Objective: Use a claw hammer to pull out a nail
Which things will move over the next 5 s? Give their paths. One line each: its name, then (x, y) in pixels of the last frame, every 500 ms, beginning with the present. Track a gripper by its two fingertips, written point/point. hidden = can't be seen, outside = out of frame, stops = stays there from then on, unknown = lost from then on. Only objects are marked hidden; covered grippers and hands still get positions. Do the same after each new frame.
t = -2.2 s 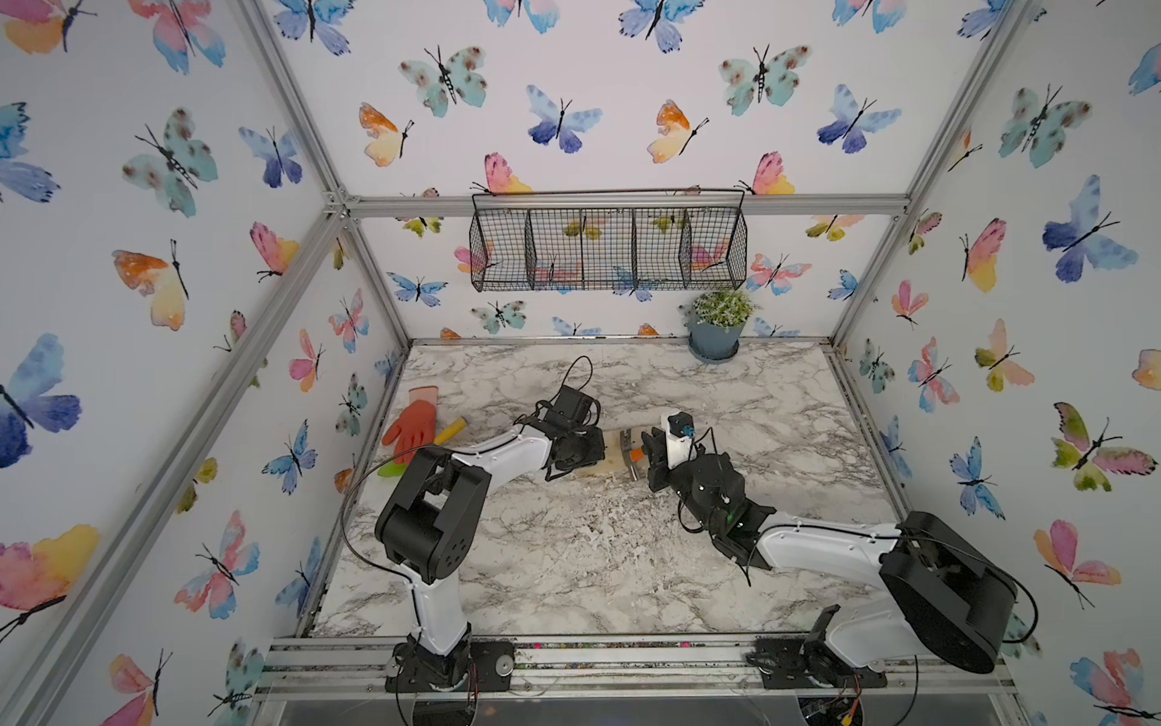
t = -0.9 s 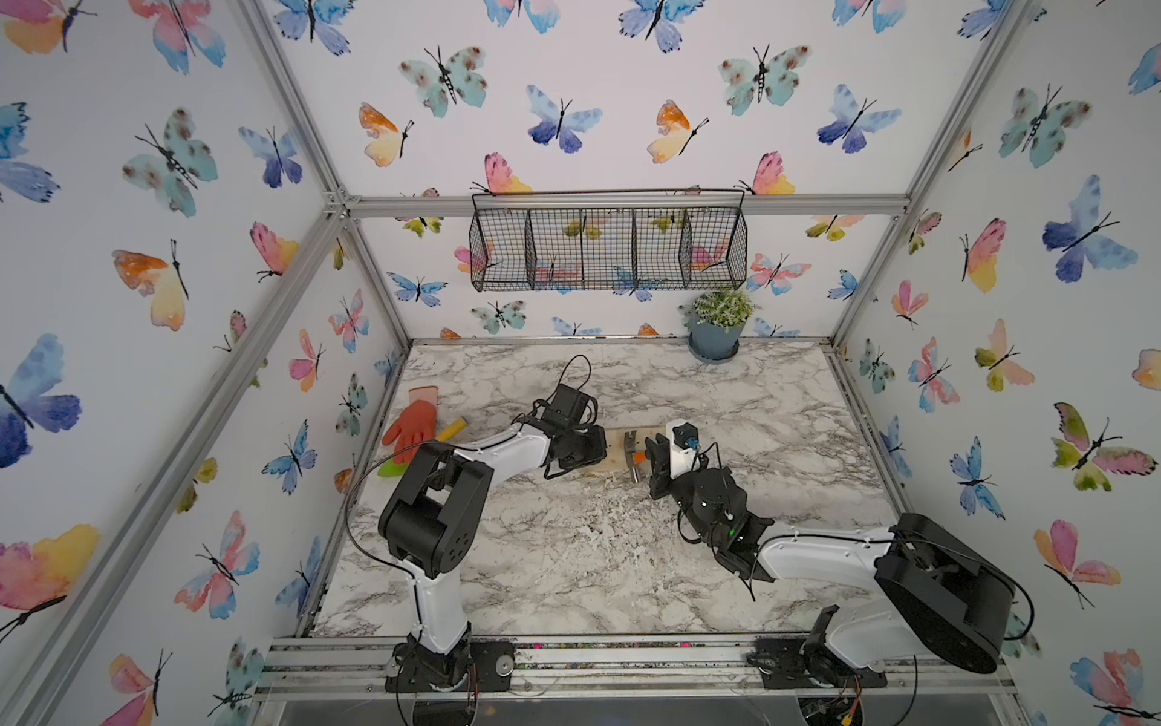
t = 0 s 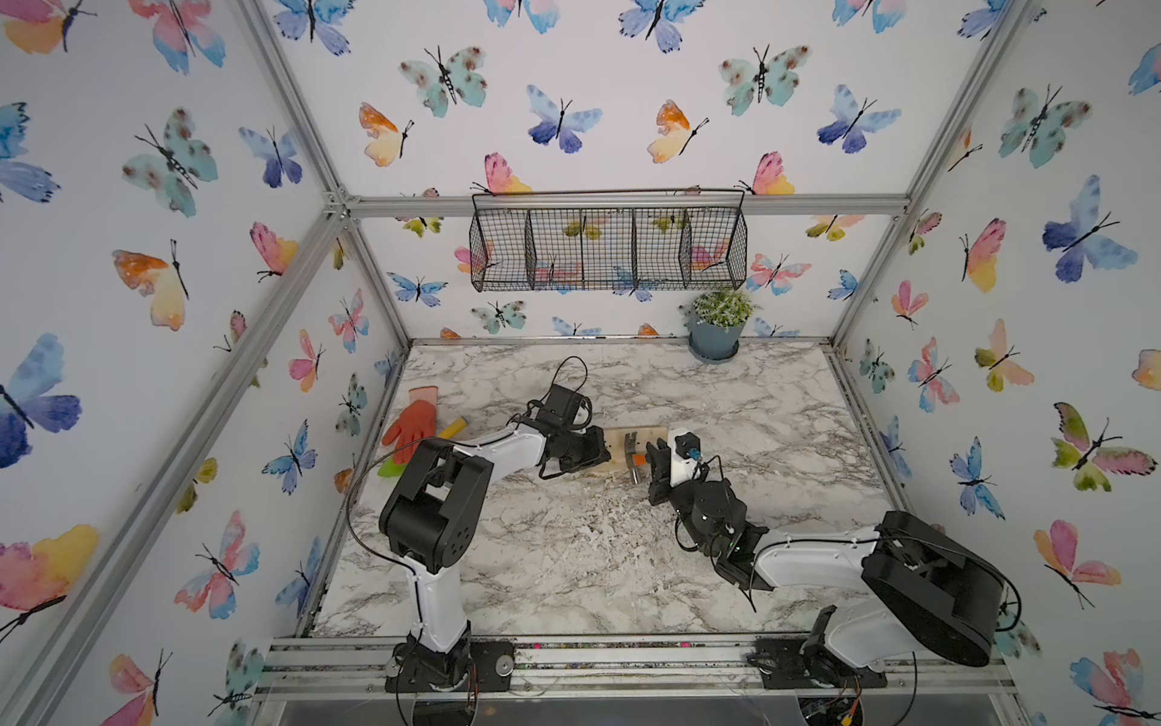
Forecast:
robot's left gripper: (605, 467)/(606, 466) (607, 468)/(608, 467) (607, 467)/(609, 467) (606, 457)/(611, 455) (595, 443)/(601, 442) stops

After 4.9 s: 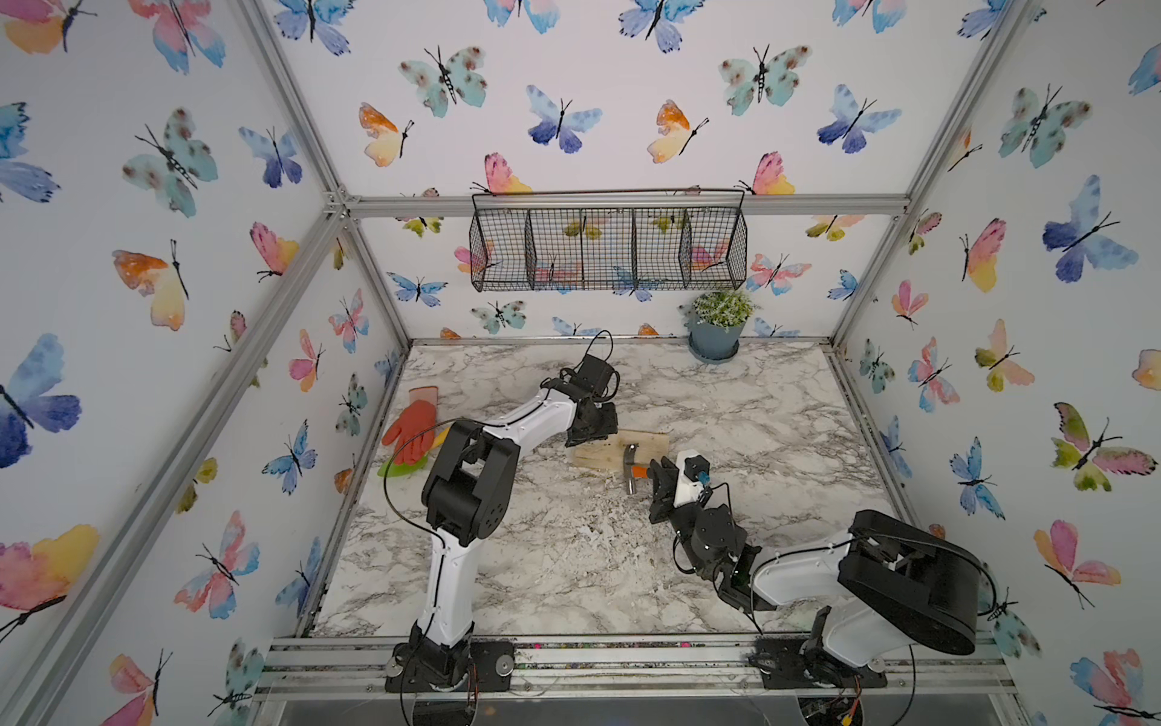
claw hammer with orange and black handle: (668, 485) (660, 477) (652, 470) (644, 463) (646, 457) (648, 452) (642, 442) (645, 443) (657, 457) (662, 460) (651, 444)
robot's right gripper: (651, 462)/(658, 460) (652, 466)/(659, 464) (635, 451)/(643, 448) (632, 440)/(640, 438) (636, 445)/(644, 443) (637, 432)/(644, 430) (630, 419)/(638, 417) (628, 412)/(636, 410) (645, 439)/(653, 437) (641, 427)/(648, 425) (639, 428)/(647, 426)

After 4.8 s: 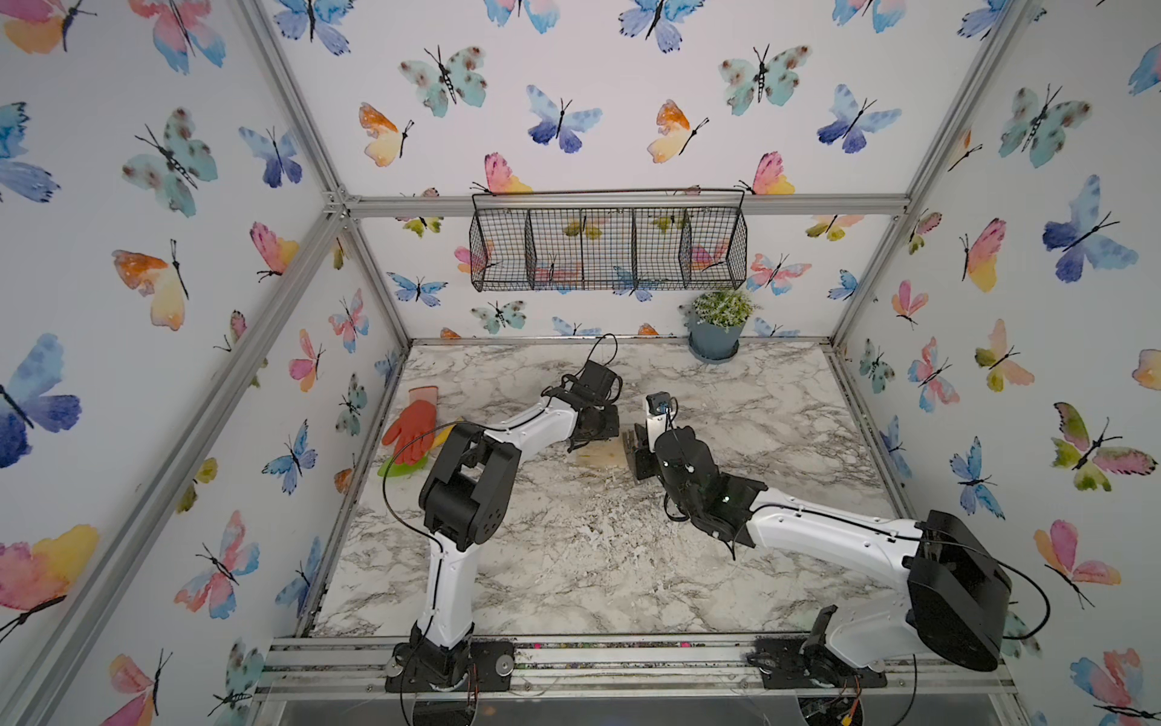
claw hammer with orange and black handle: (653, 445) (648, 443) (644, 435) (641, 430) (646, 427) (670, 435) (704, 439) (703, 438) (710, 418) (704, 407) (684, 416)
thin metal nail: hidden hidden hidden hidden hidden (655, 430) (677, 427) (671, 432) (671, 422) (657, 421) (631, 435)
robot's right gripper: (638, 422)/(646, 420) (636, 425)/(644, 423) (633, 414)/(641, 413) (628, 404)/(635, 402) (631, 401)/(639, 399) (655, 411)/(663, 409) (693, 408)/(702, 408) (693, 411)/(701, 411) (706, 389)/(714, 389) (696, 392)/(702, 392) (683, 394)/(688, 394)

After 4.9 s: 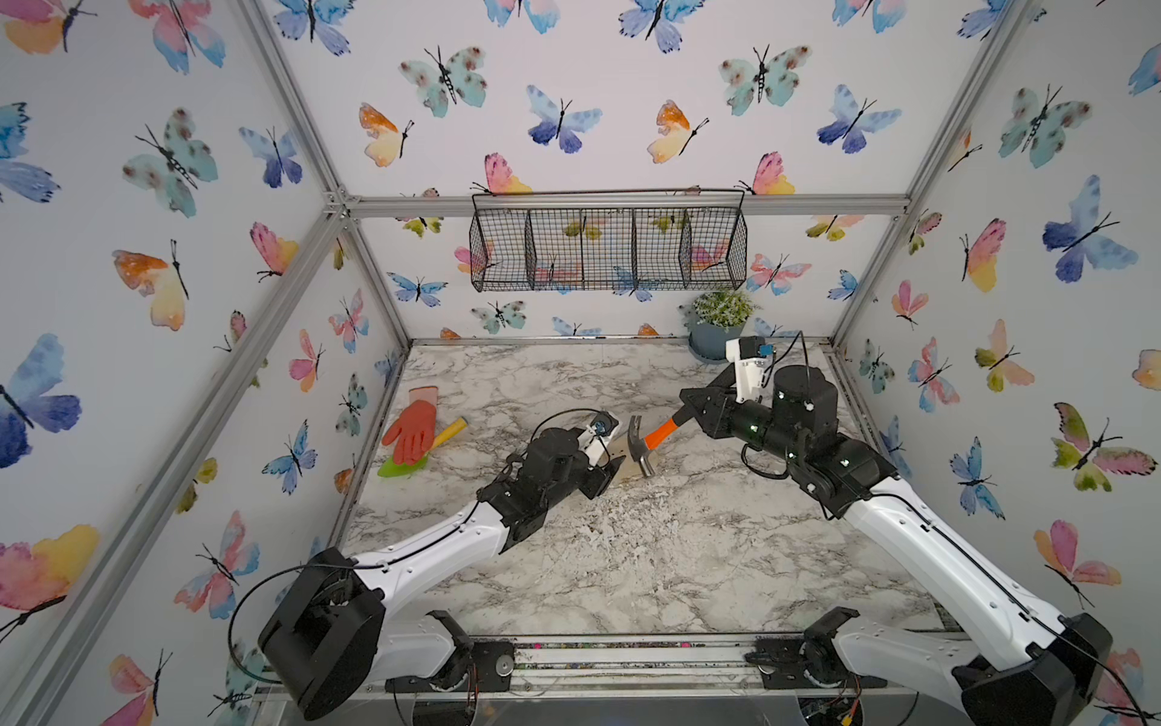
claw hammer with orange and black handle: (684, 416) (686, 417) (686, 417) (686, 413) (686, 422) (687, 429) (688, 430) (686, 434) stops
thin metal nail: (631, 434) (629, 437) (629, 437) (627, 432) (603, 445) (574, 454) (539, 488) stops
robot's left gripper: (598, 435)/(623, 457) (605, 430)/(618, 443) (617, 436)/(618, 438) (612, 426)/(614, 428) (602, 425)/(603, 427) (582, 413)/(583, 414) (540, 482)/(542, 482) (539, 499)/(550, 496) (540, 479)/(551, 476) (548, 473)/(558, 470) (571, 444)/(580, 442)
robot's right gripper: (684, 392)/(689, 392) (685, 396)/(690, 395) (686, 396)/(691, 397) (683, 393)/(687, 393) (685, 401)/(689, 401) (685, 408)/(688, 408) (684, 409)/(688, 409) (683, 415)/(687, 415) stops

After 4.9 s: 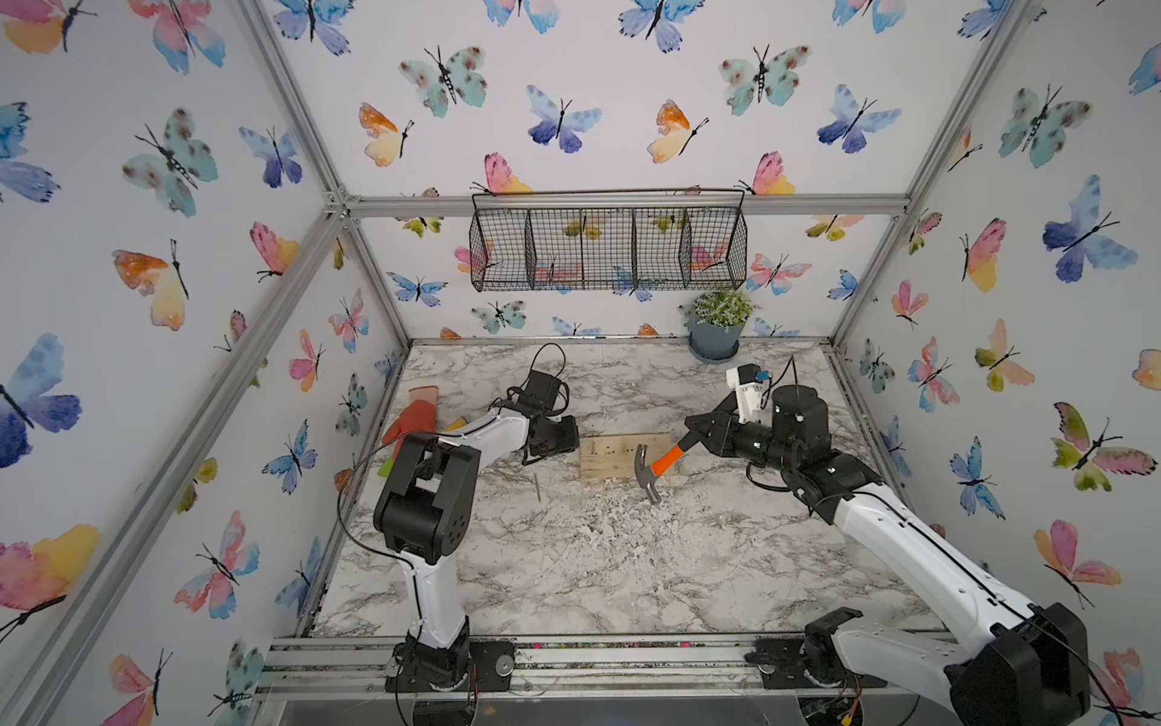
claw hammer with orange and black handle: (689, 441) (692, 440) (686, 439) (670, 440) (654, 438) (640, 433) (629, 427) stops
robot's left gripper: (569, 446)/(578, 443) (562, 456)/(574, 453) (566, 457)/(578, 456) (575, 464)/(587, 462) (574, 472)/(585, 471) (573, 461)/(586, 460) stops
robot's right gripper: (688, 419)/(693, 419) (691, 419)/(696, 420) (685, 416)/(690, 416) (664, 423)/(669, 422) (637, 415)/(643, 414) (627, 416)/(633, 414) (615, 410)/(621, 407) (609, 408)/(615, 406) (605, 407)/(611, 405) (604, 401)/(611, 398) (612, 408)/(618, 405)

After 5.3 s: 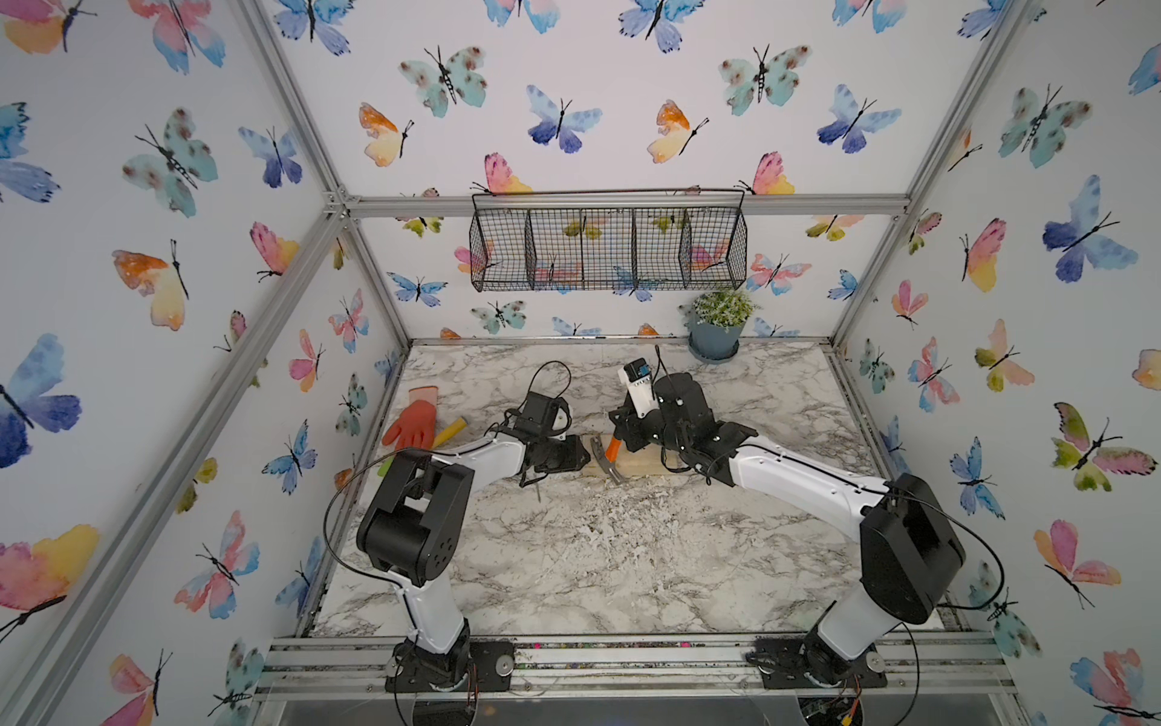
claw hammer with orange and black handle: (626, 428) (635, 436) (636, 435) (639, 435) (644, 439) (646, 441) (648, 444) (649, 447) stops
robot's right gripper: (611, 409)/(617, 406) (618, 419)/(624, 416) (617, 417)/(623, 414) (619, 416)/(625, 413) (623, 420)/(629, 417) (625, 422)/(631, 418) (626, 425)/(632, 421) (629, 428)/(635, 424) (629, 429)/(636, 426) (626, 423)/(632, 419) (629, 437)/(636, 433)

